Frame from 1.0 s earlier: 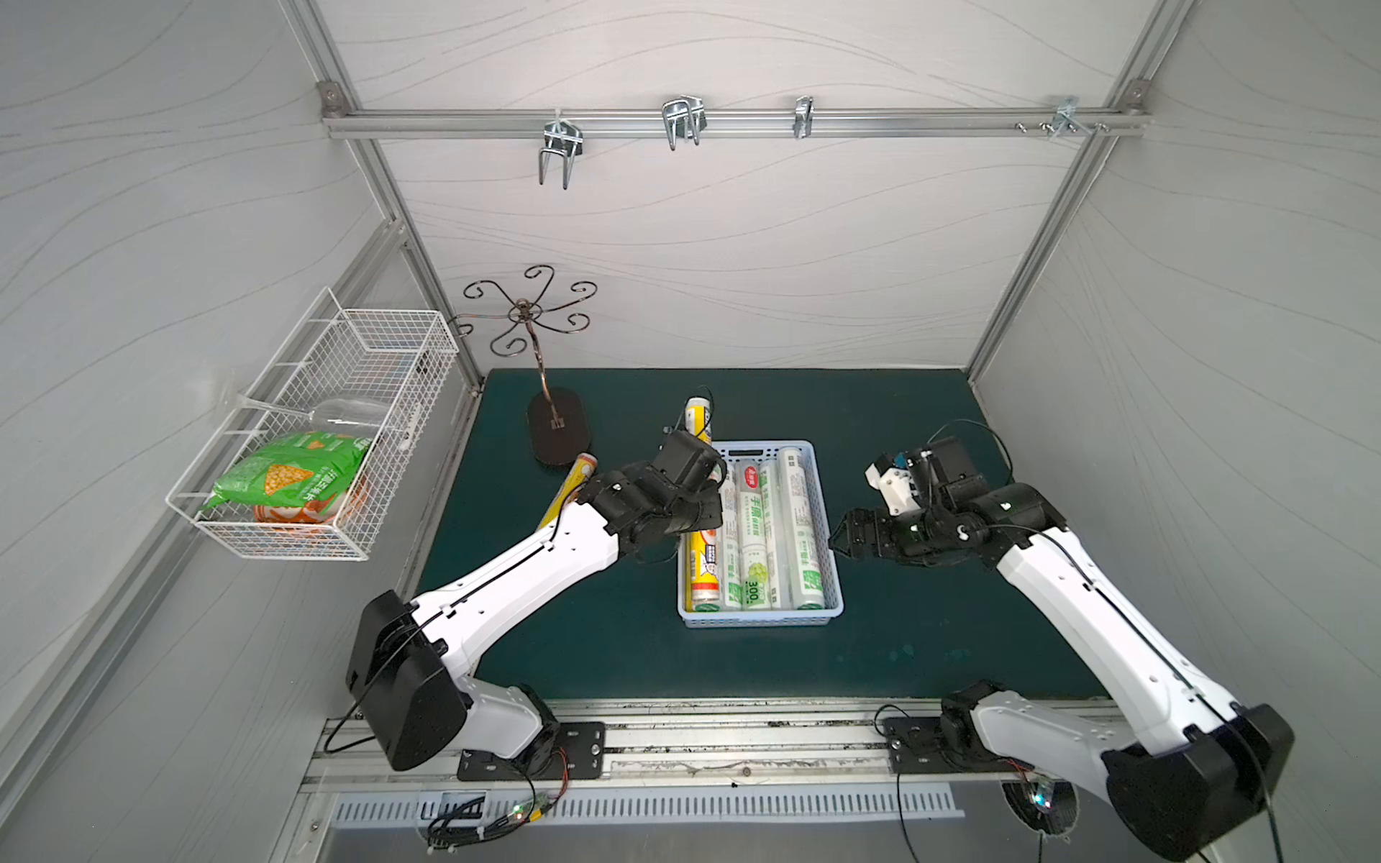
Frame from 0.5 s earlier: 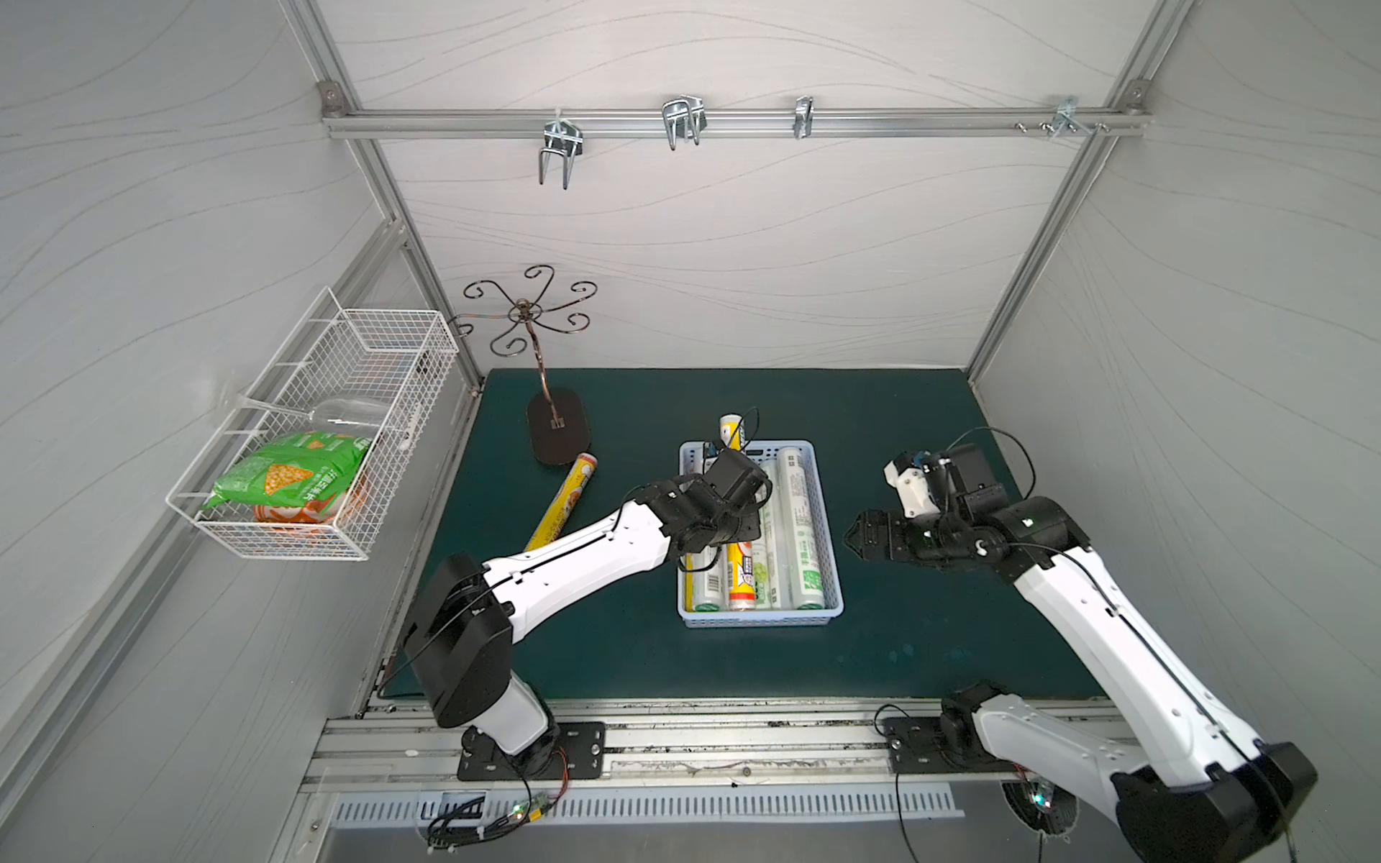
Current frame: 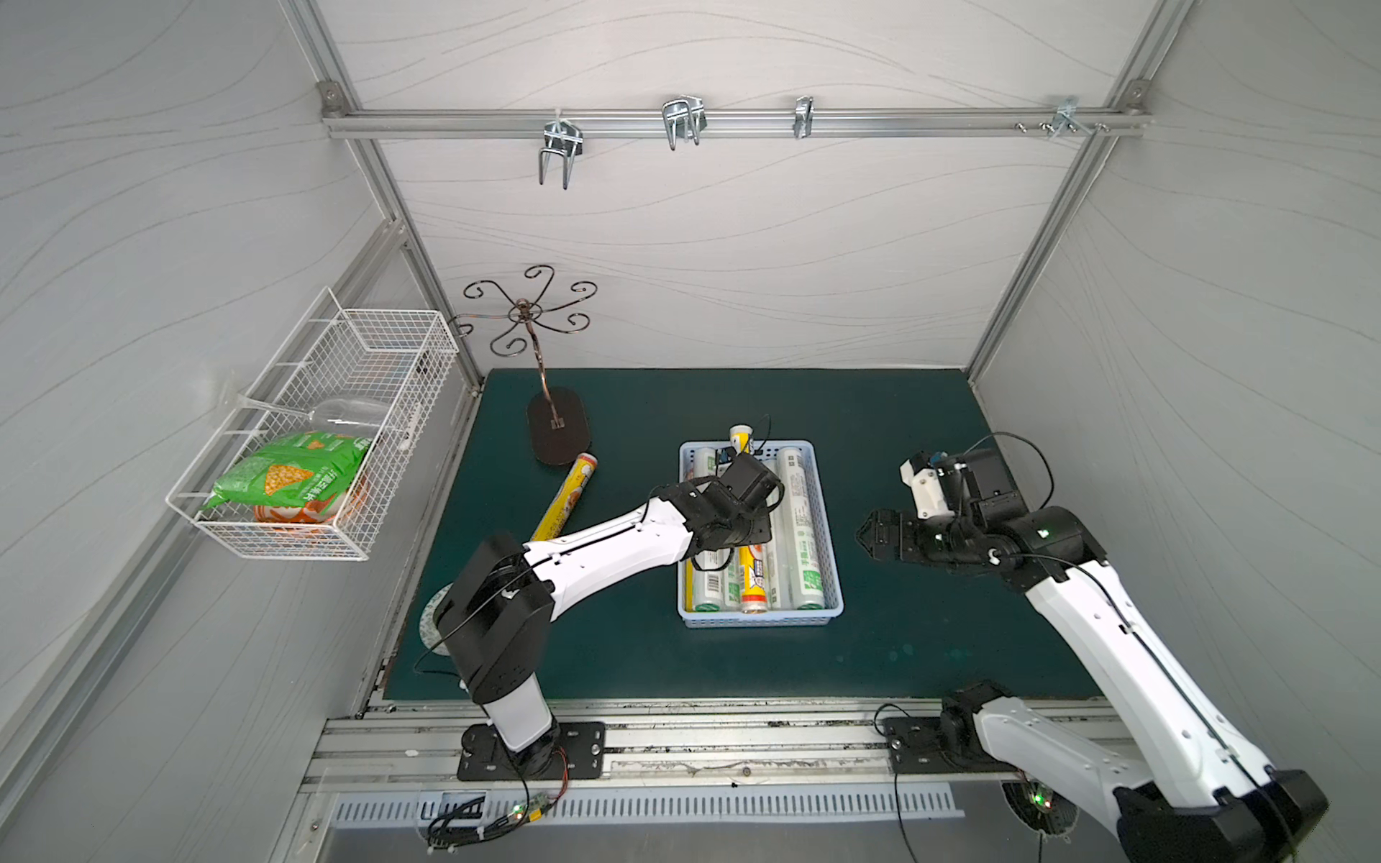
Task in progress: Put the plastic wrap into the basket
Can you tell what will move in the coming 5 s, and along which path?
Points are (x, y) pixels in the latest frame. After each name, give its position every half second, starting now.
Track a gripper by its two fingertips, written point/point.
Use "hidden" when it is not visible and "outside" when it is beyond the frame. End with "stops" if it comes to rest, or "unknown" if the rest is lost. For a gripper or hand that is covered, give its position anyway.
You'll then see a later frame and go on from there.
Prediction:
yellow and orange plastic wrap roll: (552, 522) (552, 522) (552, 522) (552, 522) (552, 522) (552, 525) (554, 527) (556, 528) (574, 528) (593, 526) (603, 525)
robot's left gripper: (742, 526)/(763, 523) (758, 524)/(779, 521) (755, 529)/(790, 526) (712, 499)/(763, 503) (603, 488)/(657, 493) (544, 524)/(596, 519) (536, 535)/(587, 522) (535, 535)/(584, 519) (558, 536)/(606, 522) (577, 539)/(621, 529) (591, 541)/(615, 536)

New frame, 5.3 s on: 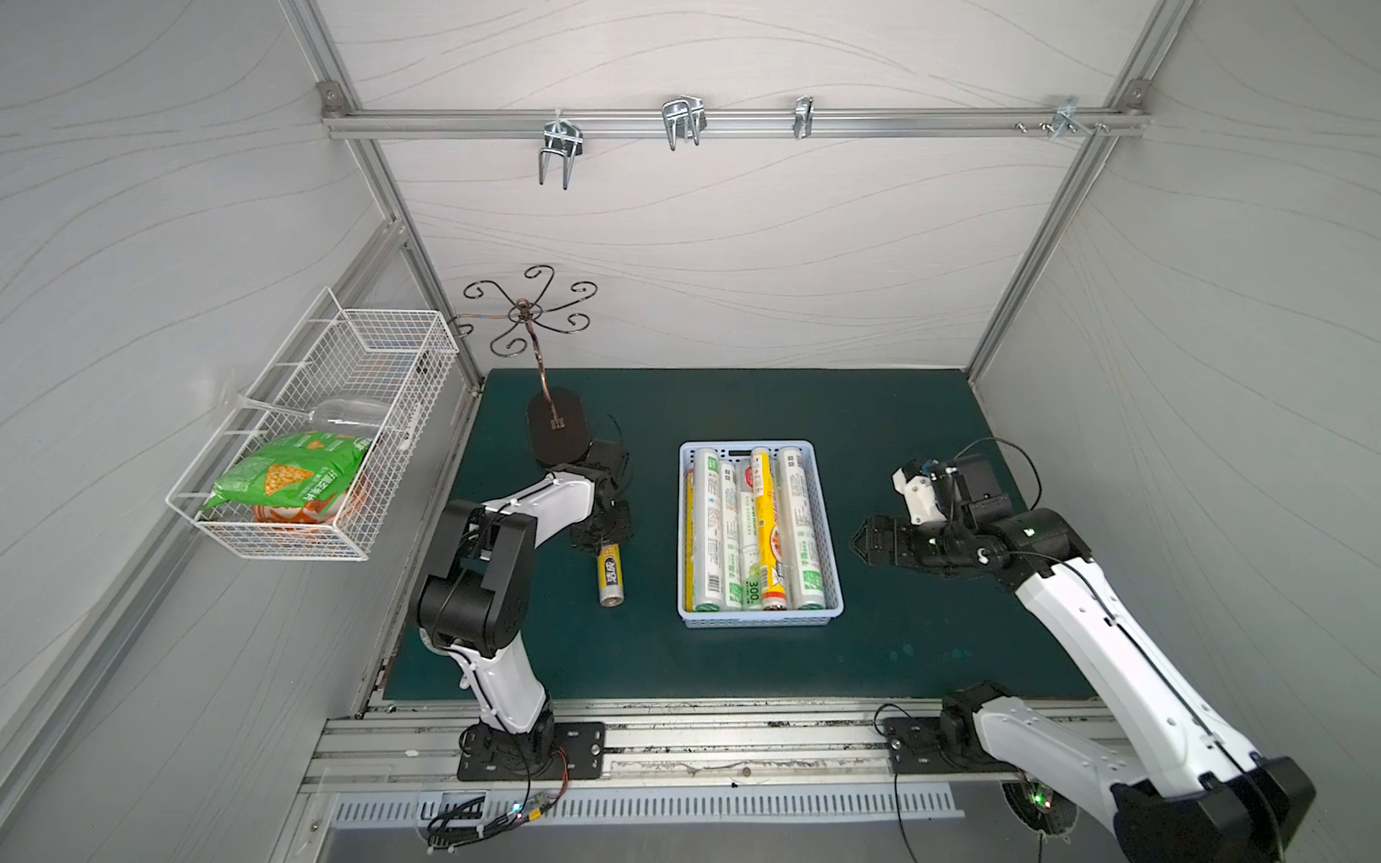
yellow and orange plastic wrap roll: (608, 524) (625, 508) (696, 501) (726, 509) (740, 517) (742, 524) stops
robot's left gripper: (600, 541)/(620, 538) (618, 524)/(639, 519) (693, 507)/(715, 503) (732, 524)/(754, 521) (733, 531)/(755, 529) (728, 536)/(760, 535) (719, 507)/(761, 509) (642, 461)/(701, 472) (550, 489)/(605, 487) (514, 505)/(566, 493) (529, 500)/(579, 492)
robot's right gripper: (852, 544)/(904, 551) (852, 544)/(903, 552) (850, 547)/(900, 556) (851, 548)/(901, 557) (851, 550)/(901, 559) (850, 550)/(899, 560) (851, 547)/(902, 556) (867, 484)/(920, 494) stops

